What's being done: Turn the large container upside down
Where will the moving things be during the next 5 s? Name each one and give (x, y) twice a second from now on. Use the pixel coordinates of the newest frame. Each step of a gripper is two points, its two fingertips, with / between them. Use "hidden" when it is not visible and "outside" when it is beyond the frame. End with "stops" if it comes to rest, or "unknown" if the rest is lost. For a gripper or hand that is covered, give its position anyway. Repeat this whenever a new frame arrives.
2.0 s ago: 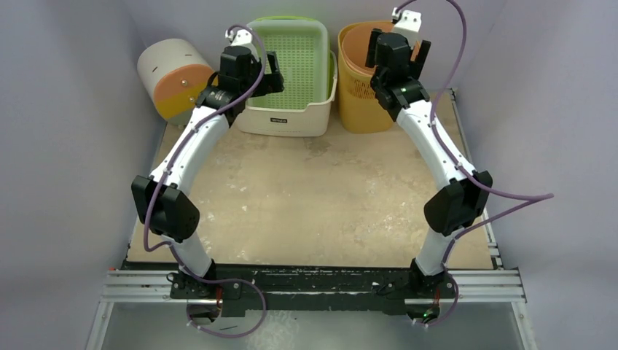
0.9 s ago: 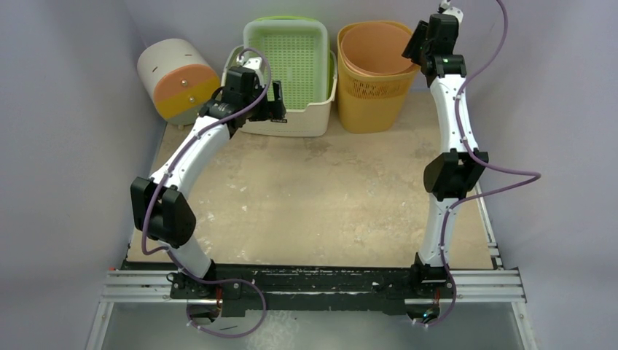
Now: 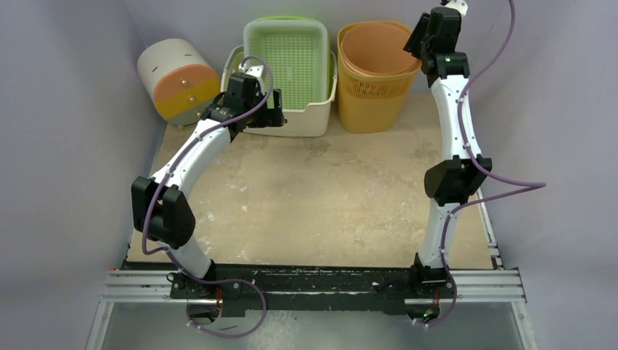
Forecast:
orange round bucket: (375, 67) (375, 67) (375, 67) (375, 67) (376, 71) (378, 81) (377, 88) (376, 88) (375, 84) (383, 48) (354, 38)
yellow mesh bin: (377, 76) (377, 76) (377, 76) (377, 76) (378, 81) (381, 89) (379, 98) stops
robot's left gripper: (256, 120)/(283, 119) (255, 123)/(283, 122) (255, 124)/(283, 123) (252, 126)/(280, 127) (249, 127)/(277, 129) (248, 127)/(276, 129) (248, 127)/(276, 129) (247, 128)/(276, 130) (246, 129)/(274, 132) (235, 122)/(265, 125) (199, 90)/(232, 82)
robot's right gripper: (411, 41)/(425, 47) (405, 51)/(418, 56) (406, 52)/(419, 58) (412, 55)/(418, 57) (417, 57)/(417, 57) (423, 76)/(423, 76) (418, 82)/(421, 82) (410, 82)/(417, 84) (417, 73)/(417, 73) (439, 25)/(439, 25) (431, 3)/(432, 3)

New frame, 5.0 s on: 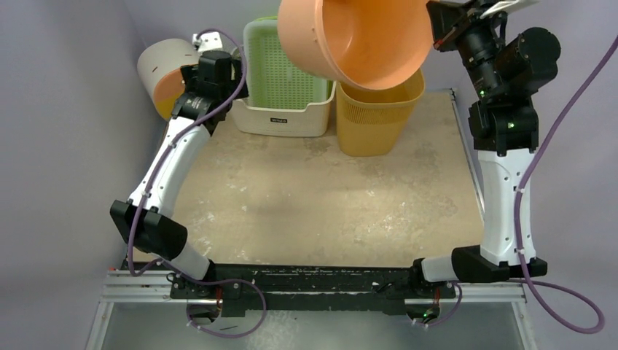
orange round bucket: (354, 37) (330, 86) (310, 141) (305, 167) (303, 171) (304, 170) (308, 167) (309, 166) (307, 163) (294, 148) (255, 160)
robot's left gripper: (202, 91)/(235, 84) (145, 81)/(178, 57) (164, 92)/(196, 73) (187, 109)/(218, 95) (205, 133)/(234, 124) (205, 156)/(235, 148) (202, 164)/(232, 156) (199, 167)/(229, 159) (198, 168)/(228, 159) (174, 150)/(207, 137) (147, 135)/(182, 118)
robot's right gripper: outside (375, 61)/(375, 61) (346, 110)/(346, 109) (340, 135)/(341, 134) (326, 124)/(339, 119) (261, 190)/(270, 178) (261, 195)/(271, 185) (261, 179)/(273, 169) (268, 189)/(277, 181) (269, 156)/(270, 156) (258, 134)/(258, 134)

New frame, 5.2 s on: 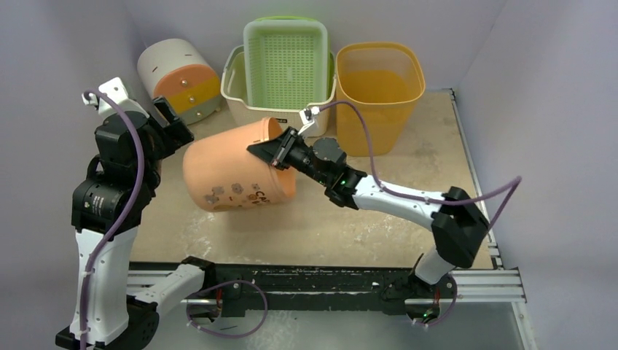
orange round bucket: (240, 167) (223, 173) (263, 163) (286, 194) (285, 202) (295, 203) (305, 203) (308, 205) (334, 203) (398, 196) (445, 186)
robot's left gripper: (148, 135)/(182, 119) (152, 130)/(185, 115) (165, 133)/(196, 119) (177, 139)/(208, 127) (182, 144)/(212, 134) (192, 183)/(220, 173) (231, 192)/(251, 183) (240, 209)/(261, 204) (265, 209)/(284, 206) (348, 203)/(367, 207) (405, 206)/(421, 212)
robot's right gripper: (250, 146)/(250, 146) (249, 151)/(249, 151) (307, 163)/(305, 169) (323, 181)/(323, 189) (317, 154)/(327, 165) (325, 122)/(347, 131) (335, 92)/(365, 97) (338, 79)/(371, 82) (351, 56)/(384, 61) (394, 42)/(426, 51) (402, 44)/(436, 52)

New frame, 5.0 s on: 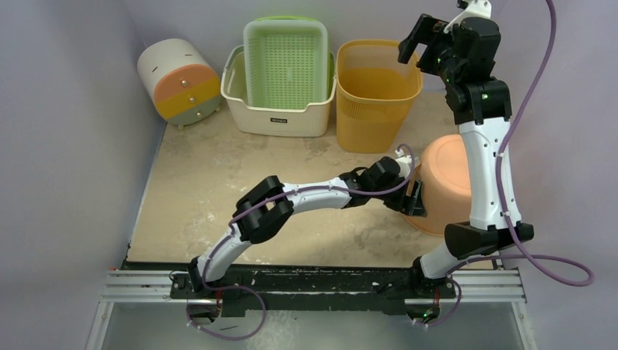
orange round bucket: (450, 185) (452, 186) (453, 186) (453, 186) (453, 186) (453, 186) (453, 186) (453, 186) (453, 185) (459, 185) (470, 185)
yellow mesh bin: (377, 95) (377, 95) (377, 95) (377, 95) (383, 99) (377, 115) (320, 151) (242, 170) (232, 165) (255, 165) (261, 170)
robot's left gripper: (409, 207)/(424, 214) (367, 199)/(384, 208) (294, 175)/(318, 184) (259, 182)/(286, 187) (243, 184)/(271, 187) (224, 172)/(255, 173) (151, 146)/(186, 135) (137, 138)/(171, 125) (154, 130)/(188, 119) (170, 126)/(205, 118) (184, 131)/(219, 126)
robot's right gripper: (402, 44)/(436, 52) (387, 52)/(420, 54) (336, 86)/(359, 80) (339, 98)/(353, 94) (342, 95)/(347, 94) (352, 88)/(353, 88) (315, 113)/(315, 113) (252, 141)/(252, 141) (264, 153)/(264, 154) (319, 165)/(319, 165) (316, 176)/(316, 182)

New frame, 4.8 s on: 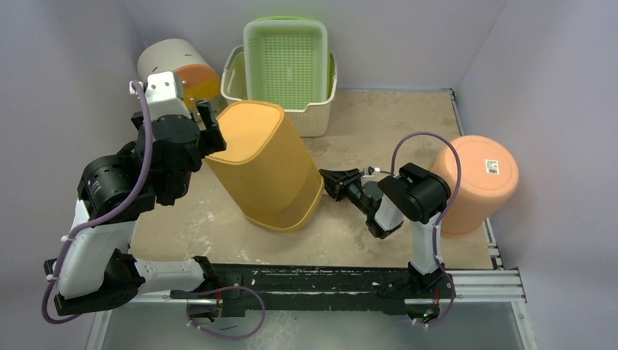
orange round bucket: (469, 185) (470, 185) (467, 185) (465, 185) (465, 185) (465, 185) (467, 187) (480, 201) stops
yellow mesh bin: (264, 164) (259, 178) (267, 173) (280, 172) (287, 171) (335, 149) (393, 126) (417, 135) (413, 131) (415, 137) (417, 137)
robot's left gripper: (179, 127)/(216, 121) (188, 138)/(223, 132) (202, 141)/(236, 136) (197, 161)/(229, 151) (229, 167)/(255, 153) (296, 141)/(321, 130) (366, 103)/(388, 97) (404, 101)/(420, 100) (351, 96)/(373, 96) (330, 114)/(353, 115) (280, 135)/(307, 139)
robot's right gripper: (318, 171)/(317, 176) (307, 164)/(307, 170) (310, 152)/(315, 158) (321, 110)/(346, 118) (347, 88)/(378, 93) (402, 69)/(437, 78) (434, 67)/(470, 78) (442, 58)/(479, 70) (423, 65)/(459, 70) (412, 79)/(447, 81) (349, 135)/(376, 123)

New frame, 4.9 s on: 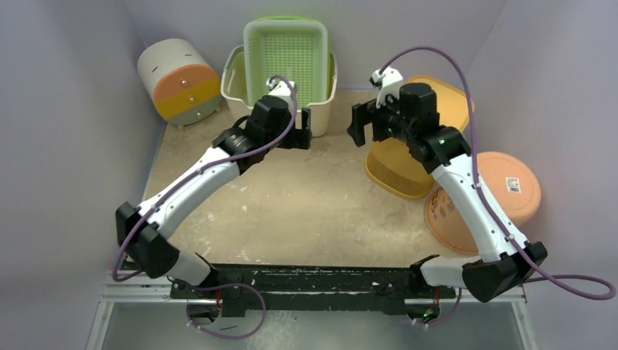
yellow mesh bin: (417, 137) (430, 129) (446, 118) (449, 117) stops
robot's left gripper: (284, 133)/(311, 136) (260, 154)/(288, 157) (250, 158)/(279, 159) (240, 159)/(270, 162) (232, 118)/(266, 121) (211, 113)/(243, 113) (215, 114)/(245, 111) (219, 120)/(249, 117) (231, 114)/(259, 111) (232, 82)/(258, 79) (246, 82)/(267, 80)
robot's right gripper: (350, 128)/(378, 116) (355, 150)/(382, 141) (382, 123)/(410, 120) (359, 87)/(388, 81) (326, 69)/(349, 65) (316, 55)/(332, 52) (312, 61)/(324, 60) (311, 65)/(323, 63) (316, 48)/(329, 47) (316, 63)/(328, 62) (327, 44)/(342, 42)

